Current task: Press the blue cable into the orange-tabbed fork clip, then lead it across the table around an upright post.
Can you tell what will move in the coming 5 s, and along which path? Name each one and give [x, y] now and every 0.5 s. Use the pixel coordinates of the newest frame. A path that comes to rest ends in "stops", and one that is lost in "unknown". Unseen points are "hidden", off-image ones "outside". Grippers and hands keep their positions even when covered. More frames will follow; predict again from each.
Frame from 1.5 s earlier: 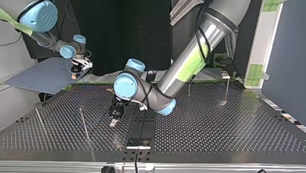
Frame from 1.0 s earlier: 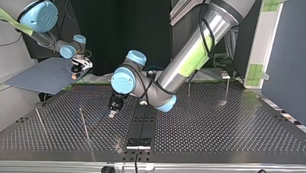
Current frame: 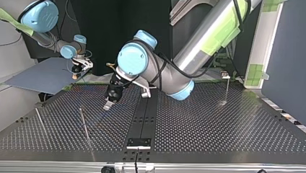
robot's left gripper: [107, 104] [101, 104] [101, 103] [101, 103] [107, 102] [114, 104] [115, 102] [116, 102] [118, 99] [124, 94] [132, 88]

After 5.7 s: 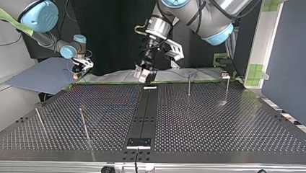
robot's left gripper: [140, 78] [148, 72] [155, 65] [165, 56] [172, 45] [173, 42] stops

